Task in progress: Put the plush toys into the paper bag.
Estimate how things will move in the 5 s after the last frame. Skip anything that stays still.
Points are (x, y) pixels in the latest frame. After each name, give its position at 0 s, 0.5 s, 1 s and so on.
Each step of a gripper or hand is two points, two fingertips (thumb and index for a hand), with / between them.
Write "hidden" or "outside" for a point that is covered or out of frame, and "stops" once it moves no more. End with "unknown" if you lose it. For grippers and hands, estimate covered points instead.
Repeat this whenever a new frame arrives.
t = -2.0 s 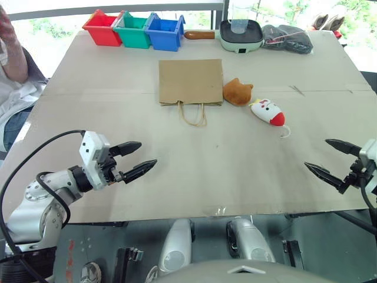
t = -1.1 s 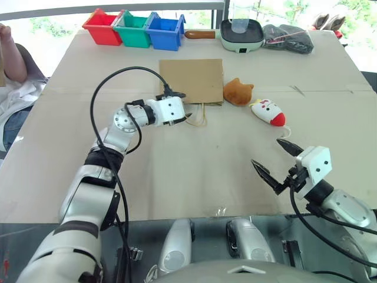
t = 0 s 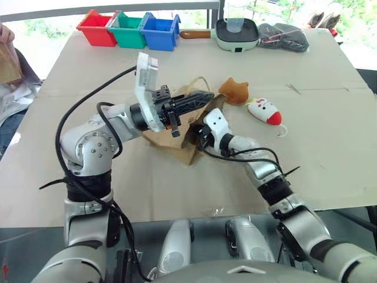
brown paper bag: (183, 127) (171, 120) (173, 119) (175, 126) (178, 125) (174, 124) (168, 122) (150, 120) (148, 123) (154, 144) (160, 153)
white and red plush toy: (265, 111) (262, 111) (265, 112) (265, 112) (267, 112) (252, 112) (221, 114) (191, 119) (224, 97) (164, 129) (176, 144)
folded brown paper bag: (6, 64) (12, 86) (8, 77) (17, 79) (31, 65) (45, 58) hidden hidden hidden hidden hidden
left gripper: (213, 94)/(213, 96) (181, 43)/(182, 46) (169, 37)/(170, 40) (170, 66)/(171, 69) (174, 87)/(174, 90) (177, 87)/(178, 90) (179, 81)/(180, 84) (165, 94)/(166, 97) (153, 85)/(154, 87) (181, 77)/(183, 79) (170, 88)/(171, 90)
right gripper: (188, 127)/(186, 131) (188, 127)/(186, 130) (190, 130)/(187, 133) (192, 131)/(189, 134) (229, 107)/(217, 127) (250, 101)/(242, 115) (221, 108)/(217, 121) (192, 110)/(188, 129) (226, 89)/(216, 107) (163, 119)/(164, 133) (186, 123)/(190, 153)
hand on the left: outside outside outside (14, 78)/(25, 86) (9, 74)/(33, 80) (37, 74)/(45, 74) (37, 82)/(44, 80) (34, 84)/(43, 85) outside outside outside
hand on the right: (4, 39)/(1, 33) (4, 68)/(1, 62) (10, 57)/(4, 52) (11, 71)/(17, 82) (37, 46)/(44, 54) (50, 47)/(60, 51) (54, 60)/(60, 60) (53, 64)/(59, 62) (53, 58)/(59, 59) (26, 72)/(35, 70) (30, 74)/(38, 73)

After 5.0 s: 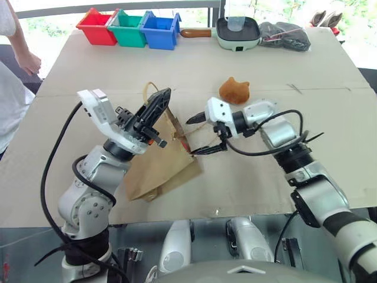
brown paper bag: (160, 153) (167, 146) (179, 126) (198, 119) (194, 122) (190, 124) (187, 125) (188, 119) (192, 108) (197, 93) (207, 92)
white and red plush toy: (176, 144) hidden hidden hidden hidden hidden hidden hidden hidden (210, 94) (220, 96)
brown plush toy: (234, 91) (233, 91) (254, 71) (264, 55) (210, 67) (202, 87) (195, 108) (190, 108) (188, 104) (186, 96) (202, 88)
left gripper: (170, 88)/(171, 90) (162, 77)/(164, 80) (174, 51)/(176, 53) (185, 88)/(186, 90) (177, 94)/(179, 96) (172, 102)/(174, 105) (167, 111)/(168, 113) (158, 101)/(160, 103) (146, 89)/(148, 92) (136, 65)/(138, 68) (160, 38)/(161, 41)
right gripper: (186, 123)/(190, 153) (232, 85)/(224, 101) (258, 68)/(255, 74) (269, 53)/(266, 58) (216, 62)/(214, 69) (208, 76)/(210, 91) (200, 90)/(205, 113) (203, 52)/(203, 69) (197, 29)/(197, 38) (213, 6)/(213, 10) (229, 34)/(227, 38)

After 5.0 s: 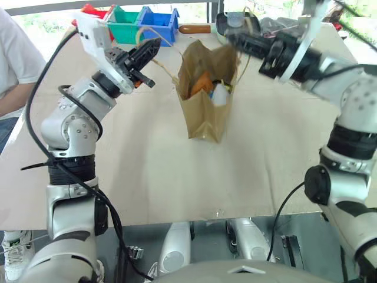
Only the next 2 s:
left gripper: (160, 38)/(161, 41) (160, 81)/(172, 90) (176, 104)/(189, 115) (181, 102)/(187, 109) (186, 100)/(186, 103)
right gripper: (229, 34)/(227, 38) (252, 77)/(246, 86) (246, 109)/(243, 116) (243, 112)/(236, 125) (240, 114)/(229, 133)
hand on the left: outside (6, 121)/(7, 127) (4, 118)/(6, 125) (6, 110)/(9, 117) (7, 102)/(12, 110)

